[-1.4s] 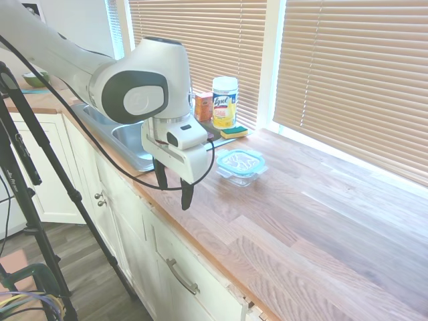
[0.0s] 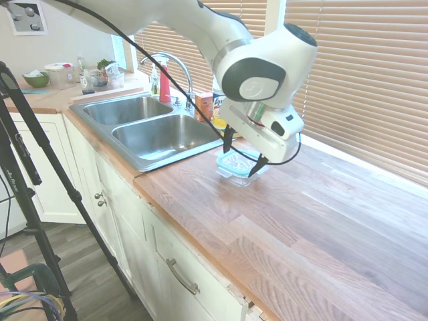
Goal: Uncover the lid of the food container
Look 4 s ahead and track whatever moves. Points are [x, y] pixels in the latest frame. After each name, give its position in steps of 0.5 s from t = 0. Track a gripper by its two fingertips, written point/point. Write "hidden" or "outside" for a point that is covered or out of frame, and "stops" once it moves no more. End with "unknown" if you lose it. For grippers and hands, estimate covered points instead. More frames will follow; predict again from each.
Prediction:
clear lid with blue rim: [241, 162] [241, 162] [241, 162] [241, 162] [241, 162] [241, 162] [239, 160] [236, 157] [227, 149]
gripper: [252, 173]/[231, 153] [265, 170]/[244, 152] [273, 175]/[253, 156] [271, 176]/[253, 157] [269, 174]/[253, 157] [267, 173]/[258, 164] [261, 168]/[260, 168] [258, 157]/[258, 157] [242, 135]/[242, 135]

